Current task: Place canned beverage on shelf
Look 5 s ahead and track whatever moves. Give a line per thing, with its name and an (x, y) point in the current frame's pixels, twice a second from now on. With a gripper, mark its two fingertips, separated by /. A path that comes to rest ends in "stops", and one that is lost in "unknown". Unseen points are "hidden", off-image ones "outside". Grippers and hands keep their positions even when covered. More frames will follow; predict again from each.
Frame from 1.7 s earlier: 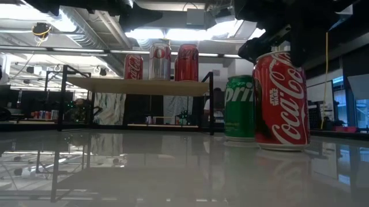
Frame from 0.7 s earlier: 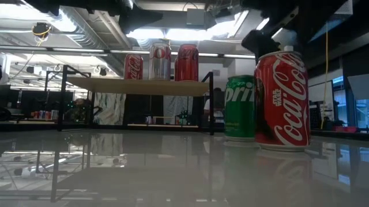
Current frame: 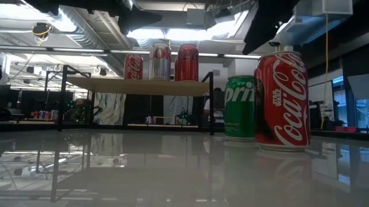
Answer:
green Sprite can: (240, 108) (240, 108) (240, 108) (240, 108) (240, 108) (239, 107) (234, 99) (221, 84) (210, 83) (205, 102) (204, 106)
robot's left gripper: (162, 18)/outside (162, 18)/outside (162, 18)/outside (162, 18)/outside (162, 20)/outside (167, 30)/(169, 6) (180, 40)/(184, 14) (181, 41)/(185, 15) (181, 41)/(185, 16) (182, 40)/(184, 12) (182, 40)/(184, 12)
robot's right gripper: (246, 43)/(245, 54) (241, 56)/(246, 69) (241, 75)/(245, 85) (237, 78)/(241, 86) (239, 88)/(241, 94) (240, 88)/(241, 94) (240, 73)/(227, 81) (231, 60)/(215, 68) (220, 62)/(204, 67) (216, 86)/(198, 88) (217, 87)/(197, 88)

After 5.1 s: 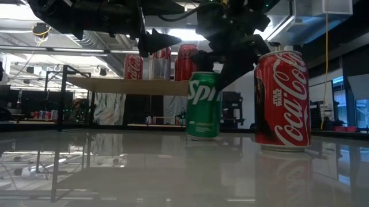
robot's left gripper: (182, 40)/(184, 12) (182, 40)/(184, 12) (182, 40)/(184, 12) (182, 40)/(184, 12) (182, 41)/(184, 14) (180, 42)/(186, 17) (202, 20)/outside (221, 30)/(232, 10) (207, 55)/(216, 42) (199, 66)/(207, 55) (189, 82)/(195, 74)
robot's right gripper: (216, 88)/(197, 88) (214, 89)/(196, 89) (211, 91)/(191, 88) (210, 90)/(191, 87) (216, 68)/(196, 68) (241, 32)/(225, 42) (243, 29)/(227, 39) (277, 16)/(257, 29) (286, 30)/(267, 42) (282, 41)/(264, 51) (283, 41)/(264, 51)

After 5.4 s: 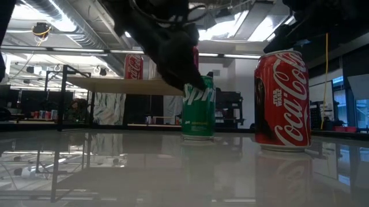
green Sprite can: (199, 108) (199, 108) (199, 108) (183, 77) (168, 47) (146, 22) (118, 26) (111, 42) (109, 55) (108, 67) (106, 68)
robot's left gripper: (197, 95)/(204, 90) (202, 104)/(210, 100) (201, 103)/(210, 100) (203, 102)/(209, 100) (197, 63)/(202, 49) (149, 22)/(153, 7) (122, 20)/(127, 13) (114, 41)/(120, 37) (111, 53)/(116, 50) (111, 65)/(116, 62) (109, 69)/(114, 66)

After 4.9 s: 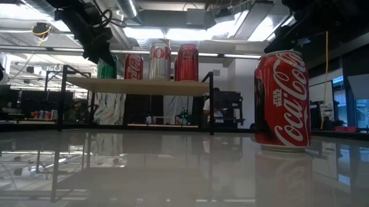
robot's left gripper: (110, 69)/(115, 65) (106, 70)/(113, 67) (109, 70)/(115, 67) (108, 70)/(115, 67) (108, 70)/(115, 68) (111, 65)/(118, 61) (112, 64)/(119, 60) (116, 59)/(125, 56) (124, 28)/(133, 22) (134, 13)/outside (131, 14)/outside

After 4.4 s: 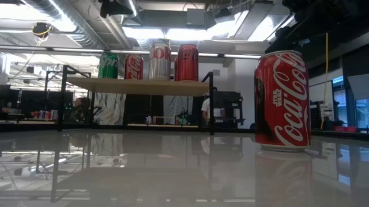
robot's left gripper: (134, 12)/outside (131, 13)/outside (137, 21)/(145, 1) (64, 20)/outside outside outside outside outside outside outside (70, 57)/(72, 41)

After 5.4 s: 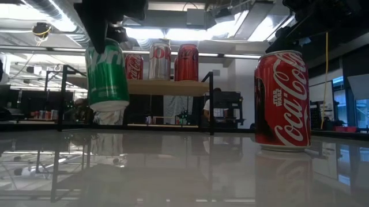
green Sprite can: (107, 75) (98, 86) (95, 93) (96, 99) (93, 103) stops
robot's left gripper: (112, 65)/(103, 54) (105, 74)/(87, 66) (98, 84)/(81, 79) (107, 84)/(90, 79) (107, 85)/(90, 79) (107, 85)/(89, 79) (108, 85)/(92, 79) (107, 85)/(92, 79) (108, 85)/(91, 78) (103, 86)/(95, 77) (98, 85)/(95, 76)

